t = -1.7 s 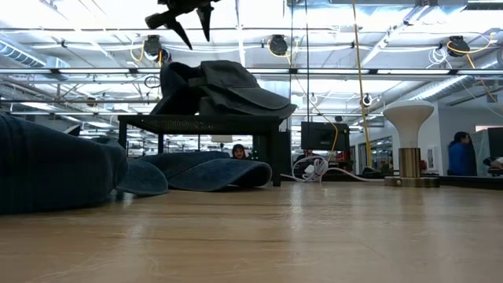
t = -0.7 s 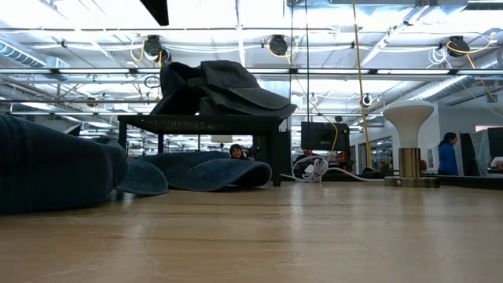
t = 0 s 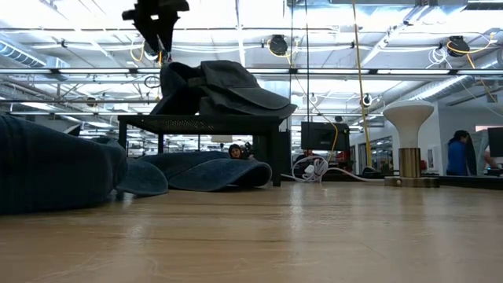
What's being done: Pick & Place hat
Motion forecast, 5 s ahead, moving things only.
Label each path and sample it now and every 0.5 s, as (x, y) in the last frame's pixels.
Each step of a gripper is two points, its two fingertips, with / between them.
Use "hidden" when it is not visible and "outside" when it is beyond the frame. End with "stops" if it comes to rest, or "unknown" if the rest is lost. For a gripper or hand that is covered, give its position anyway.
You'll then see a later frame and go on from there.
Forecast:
dark navy visor hat: (179, 89) (179, 89) (176, 90) (173, 91) (168, 94) stops
robot's left gripper: (158, 52)/(169, 51) (169, 68)/(179, 65) (173, 76)/(180, 74) (166, 76)/(166, 76) (174, 81)/(175, 81) (177, 88)/(182, 87) (174, 83)/(192, 79) (183, 57)/(198, 53) (190, 23)/(203, 11) outside outside

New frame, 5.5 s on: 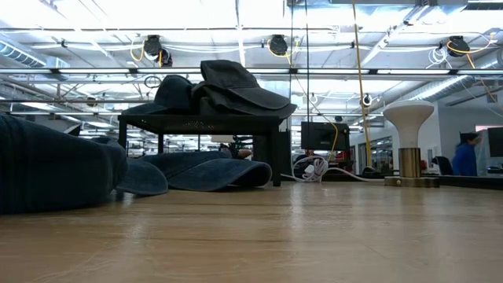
dark blue denim visor hat: (69, 167) (69, 167) (71, 167) (71, 167) (72, 127) (124, 56) (156, 13) hidden hidden hidden (216, 17)
robot's left gripper: outside outside/(8, 95) outside/(15, 159) outside (40, 70)/(40, 70) outside outside outside outside outside outside

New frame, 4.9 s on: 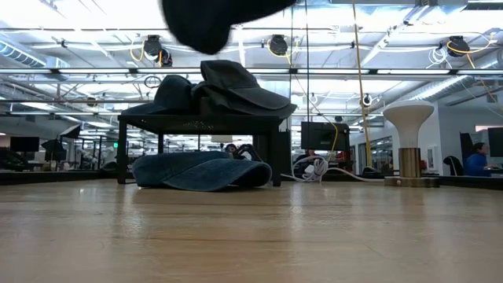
dark blue denim visor hat: (216, 17) hidden hidden hidden hidden hidden hidden hidden (236, 15) (188, 25) (148, 38)

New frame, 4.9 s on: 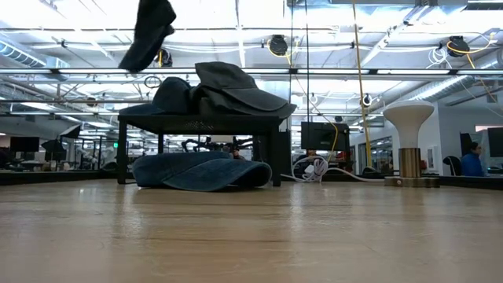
dark blue denim visor hat: (149, 33) (144, 60) (160, 78) stops
robot's left gripper: outside (154, 20)/(156, 20) (184, 55)/(186, 54) (192, 76)/(194, 76) (191, 68)/(207, 61) (177, 41)/(198, 30) outside outside outside outside outside
robot's right gripper: outside outside outside outside outside outside outside outside/(319, 1) (290, 46)/(305, 77) (278, 101)/(298, 128) (254, 131)/(275, 156)

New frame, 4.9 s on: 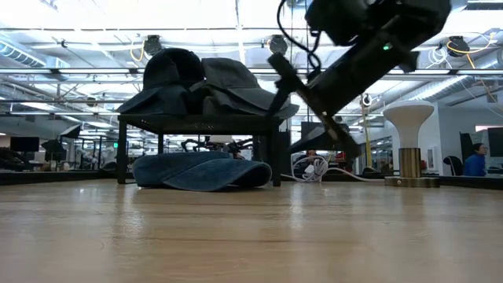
blue denim visor hat: (202, 171) (196, 171) (186, 170) (177, 169) (186, 103) (212, 25) (231, 7) hidden hidden hidden hidden
robot's right gripper: (262, 129)/(283, 153) (236, 152)/(259, 176) (235, 148)/(255, 170) (243, 156)/(244, 158) (259, 86)/(259, 86) outside outside outside outside outside outside

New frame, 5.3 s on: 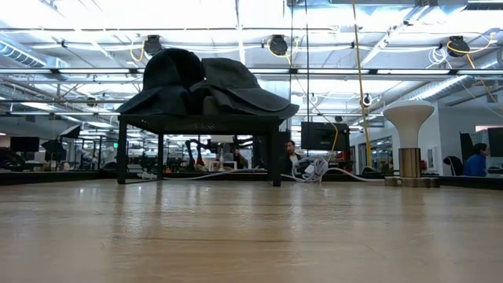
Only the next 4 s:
blue denim visor hat: hidden hidden hidden hidden (206, 4) (216, 5) hidden hidden hidden

